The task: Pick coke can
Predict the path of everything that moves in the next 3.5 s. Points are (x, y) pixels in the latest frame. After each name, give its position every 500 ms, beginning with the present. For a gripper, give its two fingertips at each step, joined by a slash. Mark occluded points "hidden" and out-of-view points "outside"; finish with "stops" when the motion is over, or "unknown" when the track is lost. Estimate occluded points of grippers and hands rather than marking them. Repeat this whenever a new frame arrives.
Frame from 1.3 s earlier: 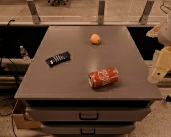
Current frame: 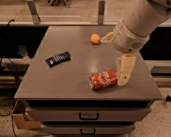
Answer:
red coke can: (104, 79) (104, 78) (104, 79) (104, 78) (104, 78) (105, 74) (107, 71) (107, 68)
robot gripper: (120, 84)/(101, 41) (118, 88)/(94, 49) (117, 92)/(91, 56) (118, 94)/(94, 61) (115, 94)/(96, 67) (114, 88)/(99, 65) (112, 81)/(101, 64) (111, 77)/(103, 63)

